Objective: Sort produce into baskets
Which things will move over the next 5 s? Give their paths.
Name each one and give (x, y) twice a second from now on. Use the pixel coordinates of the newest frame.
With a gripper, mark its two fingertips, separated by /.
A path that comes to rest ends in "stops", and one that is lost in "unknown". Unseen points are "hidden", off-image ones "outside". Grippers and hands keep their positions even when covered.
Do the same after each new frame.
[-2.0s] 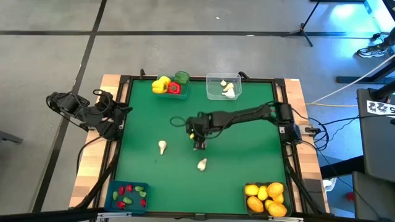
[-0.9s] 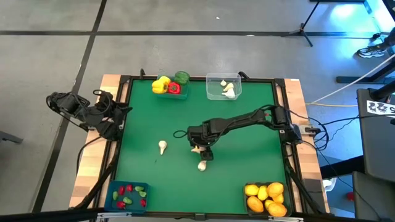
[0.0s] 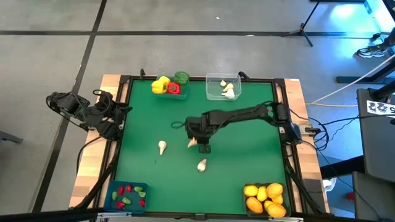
pinkish-white garlic bulb: (194, 141) (205, 101) (213, 93) (221, 85) (219, 88) hidden (219, 88) (219, 88) (219, 88) (219, 88) hidden
white garlic bulb: (202, 165) (202, 165) (202, 165) (202, 165) (202, 165) (202, 165) (202, 165) (201, 165) (200, 166) (197, 147) (205, 101)
robot's right gripper: (199, 144)/(199, 142) (209, 106)/(210, 104) (224, 75)/(226, 73) (223, 79)/(226, 76) (216, 83)/(221, 78) (197, 128)/(195, 119) (203, 162)/(198, 152) (203, 172)/(198, 163) (201, 170)/(198, 163) (199, 159)/(197, 154) (202, 107)/(203, 102)

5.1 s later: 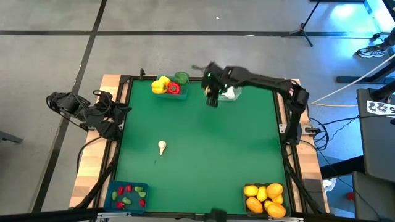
white garlic bulb: (207, 91) (214, 83) (214, 87) stops
long-stemmed garlic bulb: (162, 147) (162, 147) (162, 147) (162, 147) (162, 147) (162, 147) (162, 147) (163, 147) (164, 146) (163, 139) (173, 112)
robot's right gripper: (205, 99)/(206, 94) (210, 85)/(213, 81) (213, 88)/(217, 81) (192, 98)/(194, 92) (166, 131)/(164, 121) (157, 144)/(155, 134) (159, 150)/(157, 140) (161, 152)/(160, 143) (164, 152)/(162, 145) (159, 143)/(158, 139) (168, 116)/(168, 113)

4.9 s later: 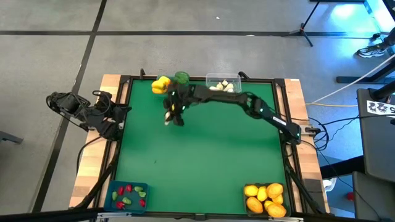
long-stemmed garlic bulb: (168, 117) (192, 90) (215, 81) (214, 79) (213, 82) (211, 85) stops
robot's left gripper: (127, 105)/(131, 108) (127, 105)/(131, 108) (127, 105)/(131, 108) (127, 104)/(131, 108) (127, 104)/(131, 108) (127, 104)/(131, 108) (127, 104)/(131, 107) (129, 102)/(133, 105) (132, 97)/(134, 102) (125, 91)/(124, 96) (123, 91)/(123, 97)
robot's right gripper: (164, 122)/(164, 119) (188, 96)/(188, 92) (211, 83)/(212, 80) (217, 78)/(219, 75) (214, 83)/(217, 78) (214, 81)/(219, 74) (218, 60)/(221, 51) (268, 56)/(273, 44) (305, 82)/(307, 67) (272, 97)/(269, 87) (258, 97)/(257, 89)

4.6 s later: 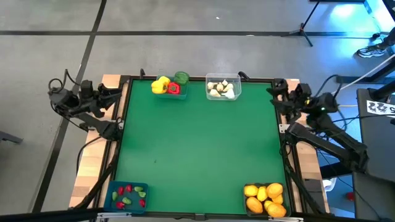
robot's left gripper: (123, 90)/(123, 95) (124, 92)/(124, 98) (125, 94)/(126, 100) (125, 93)/(126, 100) (126, 96)/(127, 104) (135, 102)/(136, 109) (144, 109)/(145, 116) (145, 112)/(147, 118) (152, 131)/(150, 139) (151, 144)/(146, 152) (155, 131)/(153, 138)
robot's right gripper: (270, 98)/(266, 88) (255, 95)/(255, 88) (246, 115)/(246, 108) (261, 121)/(258, 110) (268, 120)/(264, 109) (261, 121)/(258, 111) (256, 124)/(253, 114) (252, 125)/(250, 116) (252, 125)/(250, 115) (250, 123)/(249, 115) (248, 124)/(248, 115)

